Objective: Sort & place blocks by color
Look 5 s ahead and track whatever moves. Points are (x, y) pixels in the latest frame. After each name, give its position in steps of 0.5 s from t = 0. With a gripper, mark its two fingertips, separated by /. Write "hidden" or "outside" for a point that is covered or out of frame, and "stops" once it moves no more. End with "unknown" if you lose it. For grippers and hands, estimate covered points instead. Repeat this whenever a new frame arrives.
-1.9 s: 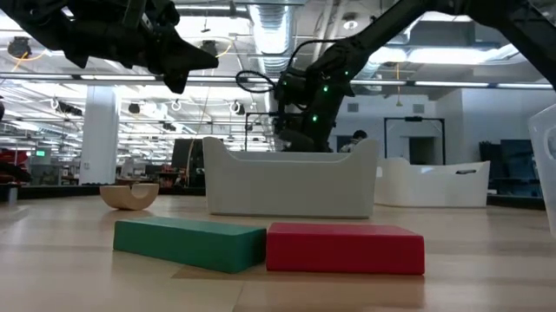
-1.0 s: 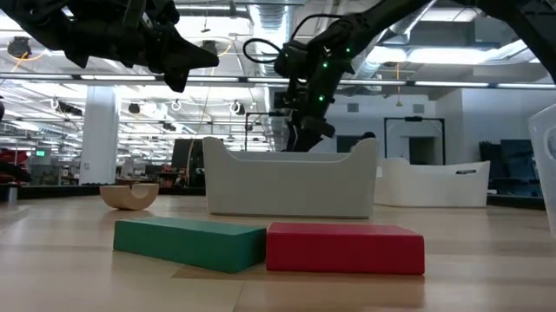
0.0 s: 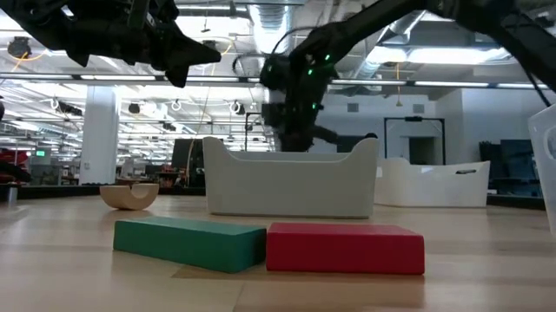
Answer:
robot's left gripper: (221, 57)/(221, 56) (220, 61)/(219, 61) (216, 77)/(216, 77) (235, 137)/(234, 135) (274, 175)/(274, 172) (298, 192)/(300, 190) (285, 182)/(287, 179) (277, 182)/(279, 178) (300, 171)/(304, 169) (302, 182)/(307, 180) (271, 167)/(272, 166)
robot's right gripper: (286, 170)/(286, 170) (288, 181)/(288, 181) (298, 164)/(298, 164) (305, 84)/(305, 84) (325, 65)/(324, 65) (341, 22)/(340, 22) (351, 6)/(351, 6) (347, 3)/(347, 3) outside outside outside

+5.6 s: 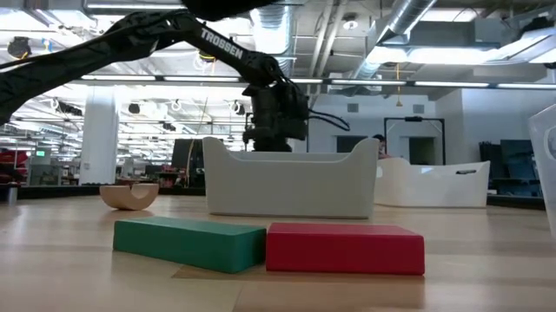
robot's left gripper: (275, 182)/(273, 181) (266, 161)/(266, 160) (267, 154)/(264, 158) (277, 177)/(263, 187) (273, 193)/(258, 200) (285, 191)/(271, 197) (282, 191)/(271, 194) (278, 193)/(275, 194) (273, 187)/(271, 188) (290, 169)/(281, 173) (266, 175)/(257, 170)
robot's right gripper: outside (356, 8)/(356, 8) (347, 19)/(347, 19) (343, 12)/(343, 12) (343, 11)/(343, 11) (343, 11)/(343, 11) (343, 11)/(343, 11) (343, 10)/(343, 11) (340, 5)/(340, 5) stops

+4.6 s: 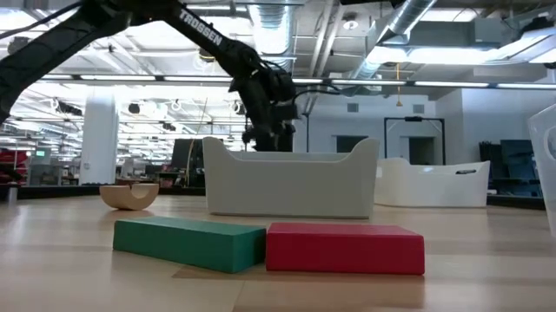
robot's left gripper: (290, 165)/(281, 169) (265, 177)/(257, 172) (287, 170)/(281, 171) (294, 159)/(293, 159) (284, 173)/(284, 173) (283, 183)/(283, 183) (286, 189)/(286, 189) (278, 130)/(278, 130) (255, 77)/(255, 77) (239, 70)/(239, 70) (239, 72)/(239, 72)
robot's right gripper: (342, 2)/(342, 2) (344, 3)/(344, 3) (343, 4)/(343, 4) outside/(341, 0) outside outside (339, 9)/(339, 9) (326, 98)/(326, 98) (297, 173)/(297, 173) (303, 183)/(303, 183) (312, 195)/(312, 195)

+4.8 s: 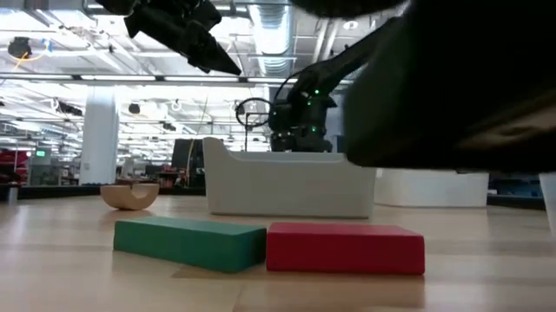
robot's left gripper: (239, 72)/(239, 72) (239, 72)/(239, 72) (238, 74)/(238, 74) (237, 76)/(237, 76) (235, 78)/(235, 78) (238, 74)/(238, 74) (239, 72)/(239, 72) (234, 70)/(234, 70) (228, 77)/(228, 77) (240, 73)/(240, 73) (268, 140)/(268, 140)
robot's right gripper: (308, 194)/(308, 194) (307, 195)/(307, 195) (306, 191)/(306, 191) (289, 174)/(289, 174) (295, 186)/(295, 186) (298, 194)/(298, 194) (290, 179)/(290, 179) (241, 144)/(241, 144) (239, 117)/(239, 117) (272, 129)/(272, 129) (300, 132)/(300, 132)

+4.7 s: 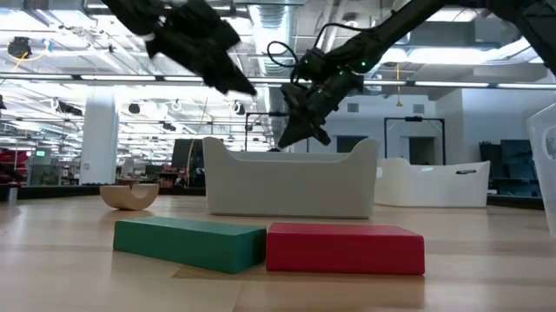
robot's left gripper: (256, 92)/(256, 92) (277, 155)/(277, 155) (279, 186)/(281, 185) (283, 186)/(282, 189) (290, 179)/(289, 181) (282, 193)/(282, 196) (267, 150)/(269, 148) (257, 110)/(260, 107) (253, 104)/(255, 102) stops
robot's right gripper: (278, 142)/(278, 142) (313, 122)/(313, 122) (316, 110)/(316, 111) (316, 111)/(316, 111) (317, 113)/(318, 113) (317, 113)/(318, 114) (320, 116)/(320, 116) (297, 157)/(308, 162) (284, 182)/(301, 186) (288, 186)/(304, 193) (309, 192)/(326, 194)

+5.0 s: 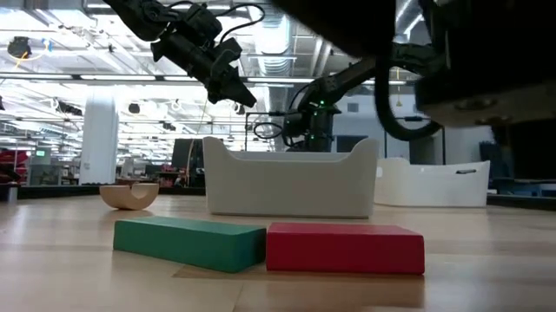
robot's left gripper: (253, 104)/(255, 102) (253, 105)/(254, 102) (252, 106)/(254, 103) (252, 105)/(253, 102) (238, 84)/(239, 81) (227, 97)/(228, 93) (235, 88)/(236, 82) (238, 79)/(236, 71) (177, 119)/(170, 113) (132, 171)/(113, 167) (129, 202)/(105, 206)
robot's right gripper: (309, 192)/(326, 194) (303, 192)/(316, 194) (307, 192)/(312, 193) (303, 172)/(308, 174) (289, 131)/(293, 134) (299, 108)/(301, 113) (300, 135)/(300, 141) (300, 129)/(306, 142) (310, 56)/(316, 73) (313, 32)/(322, 48) (306, 43)/(317, 56)

